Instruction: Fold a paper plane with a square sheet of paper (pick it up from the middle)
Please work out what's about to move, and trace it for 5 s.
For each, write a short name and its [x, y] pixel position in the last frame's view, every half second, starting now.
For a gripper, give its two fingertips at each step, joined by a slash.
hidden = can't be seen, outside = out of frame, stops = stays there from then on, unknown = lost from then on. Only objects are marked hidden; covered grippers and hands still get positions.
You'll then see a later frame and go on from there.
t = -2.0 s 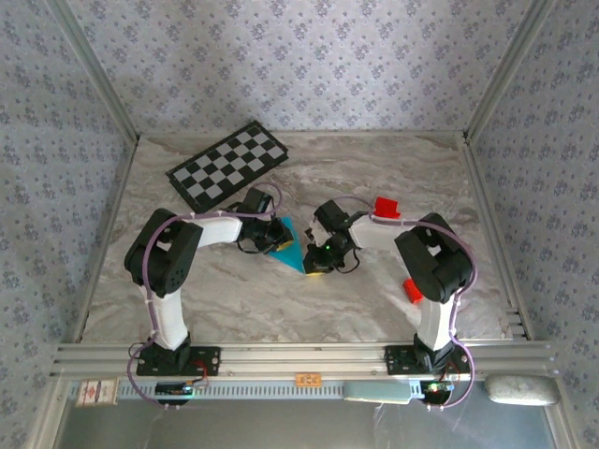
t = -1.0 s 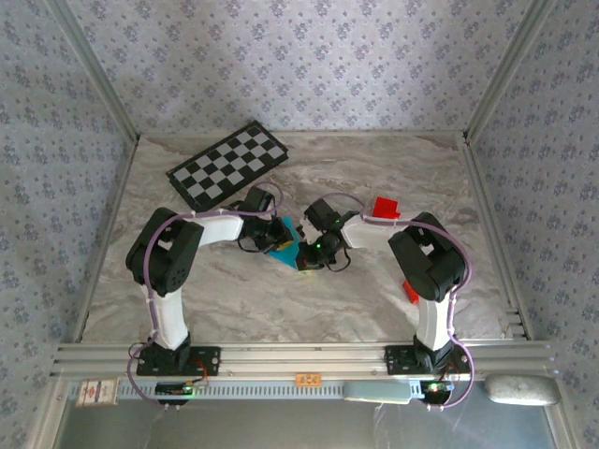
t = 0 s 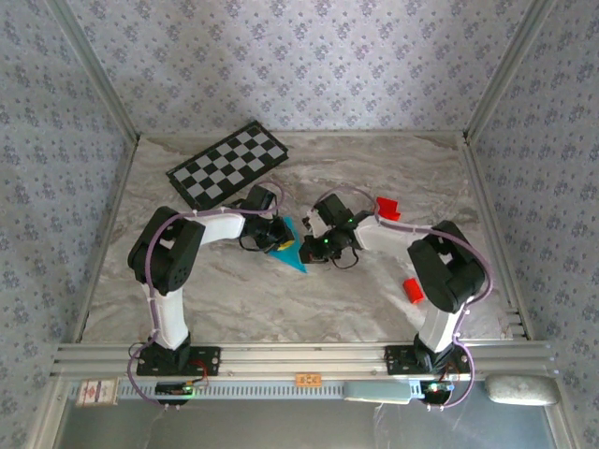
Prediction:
robot's left gripper: [288, 246]/[291, 244] [289, 246]/[291, 244] [288, 243]/[292, 241] [281, 235]/[285, 233] [266, 225]/[269, 223] [250, 206]/[254, 204] [285, 231]/[288, 229] [279, 233]/[281, 232] [278, 233]/[278, 232] stops
robot's right gripper: [301, 261]/[302, 261] [300, 264]/[300, 264] [303, 264]/[304, 264] [304, 264]/[304, 264] [304, 265]/[304, 265] [304, 265]/[304, 265] [305, 266]/[305, 266] [306, 266]/[306, 266] [296, 253]/[297, 253] [290, 251]/[291, 251] [295, 255]/[295, 255]

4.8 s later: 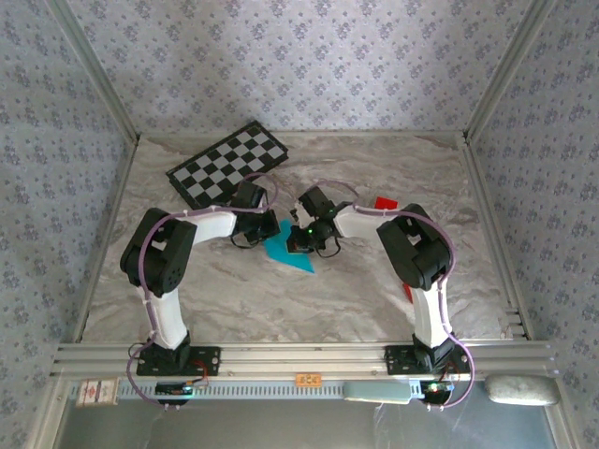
blue folded paper: [286, 245] [286, 245] [285, 244] [284, 244] [284, 243] [287, 218] [284, 200] [284, 190] [285, 186] [280, 187] [262, 192]
robot's left gripper: [275, 233]/[276, 233] [275, 233]/[275, 233] [270, 222]/[279, 217] [229, 230]/[243, 215] [228, 243]/[242, 226] [246, 227]/[257, 212] [280, 205]/[287, 197] [287, 197]/[291, 193] [289, 193]/[290, 191] [287, 199]/[287, 199] [269, 192]/[271, 192]
robot's right gripper: [290, 251]/[290, 251] [306, 266]/[307, 266] [307, 246]/[315, 246] [300, 238]/[308, 240] [295, 239]/[297, 239] [296, 214]/[296, 214] [297, 196]/[297, 197] [297, 188]/[297, 188] [297, 186]/[298, 186] [312, 183]/[316, 191] [343, 194]/[356, 199]

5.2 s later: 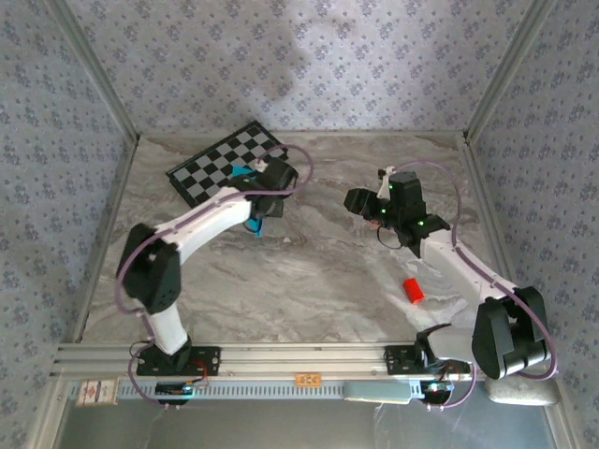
blue folded paper: [252, 196] [261, 212] [268, 222] [272, 226] [275, 228] [275, 228] [273, 228] [293, 236] [306, 241] stops
robot's left gripper: [262, 203]/[264, 204] [266, 223]/[267, 224] [267, 229]/[271, 231] [286, 235]/[295, 237] [294, 237]/[302, 237] [262, 231]/[266, 231] [258, 234]/[261, 234] [289, 245]/[291, 245] [294, 251]/[295, 251] [291, 248]/[294, 247] [288, 252]/[289, 251]
robot's right gripper: [348, 197]/[362, 203] [353, 202]/[368, 208] [356, 205]/[371, 212] [355, 207]/[370, 213] [352, 206]/[367, 213] [350, 206]/[366, 212] [350, 206]/[366, 213] [344, 216]/[358, 223] [314, 250]/[318, 251] [310, 250]/[313, 251] [309, 249]/[314, 251]

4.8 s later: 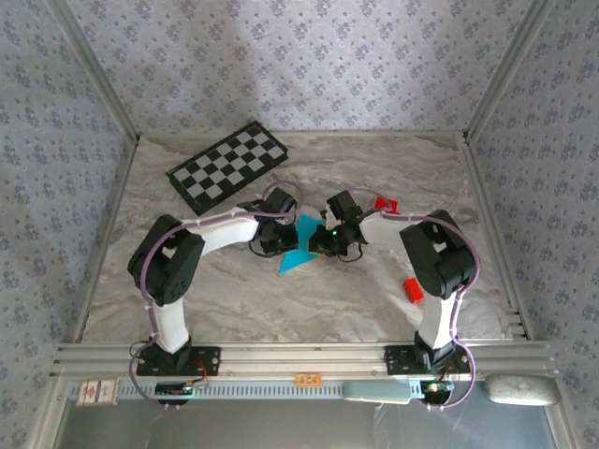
blue folded paper: [302, 240] [305, 240] [306, 240] [305, 240] [304, 239] [305, 239] [305, 239] [315, 234] [323, 236] stops
robot's left gripper: [291, 249]/[293, 248] [288, 252]/[289, 251] [289, 251]/[290, 251] [289, 251]/[290, 251] [289, 251]/[290, 251] [289, 251]/[289, 251] [287, 251]/[289, 250] [289, 237]/[303, 235] [305, 242]/[320, 251] [309, 250]/[320, 261] [312, 251]/[319, 258]
robot's right gripper: [310, 250]/[313, 251] [316, 239]/[325, 244] [317, 248]/[326, 255] [313, 247]/[319, 252] [314, 240]/[318, 243] [313, 243]/[315, 246] [314, 245]/[314, 245] [324, 237]/[325, 238] [330, 241]/[330, 241] [332, 239]/[333, 240] [330, 243]/[332, 245]

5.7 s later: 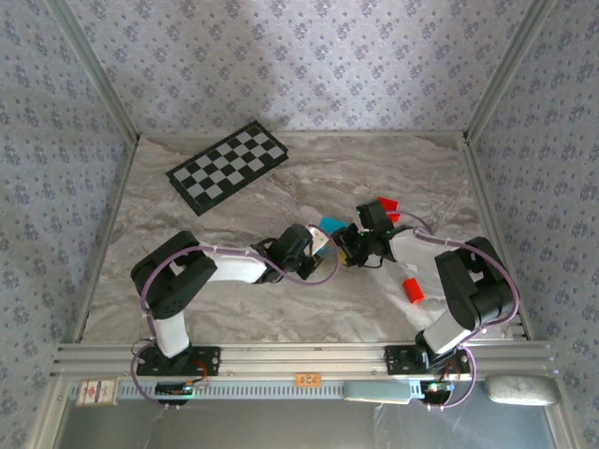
blue folded paper: [326, 239] [325, 239] [324, 240] [323, 240] [322, 239] [320, 239] [314, 238] [313, 238] [316, 241] stops
robot's right gripper: [330, 243]/[337, 255] [329, 238]/[338, 252] [331, 245]/[335, 251] [332, 246]/[334, 250] [333, 248]/[334, 250] [330, 241]/[336, 250] [331, 228]/[343, 243] [328, 225]/[343, 238] [320, 235]/[333, 248] [325, 242]/[330, 247] [326, 243]/[329, 245]

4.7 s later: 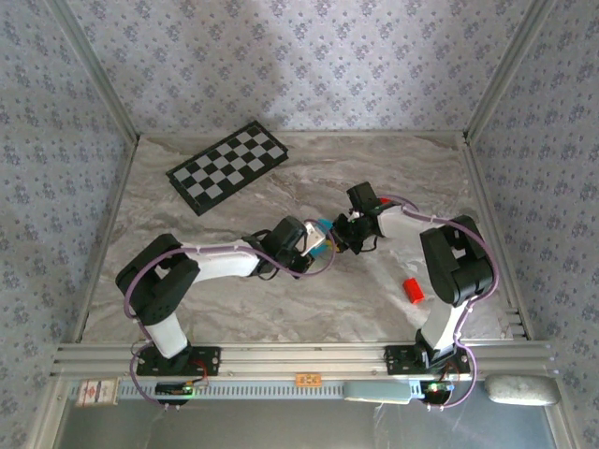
robot's right gripper: [326, 243]/[328, 245] [327, 244]/[328, 245] [327, 243]/[328, 244] [327, 243]/[328, 244] [325, 241]/[330, 246] [328, 227]/[341, 243] [333, 222]/[347, 235] [324, 223]/[335, 230] [318, 230]/[329, 236] [314, 231]/[324, 237] [309, 231]/[318, 236]

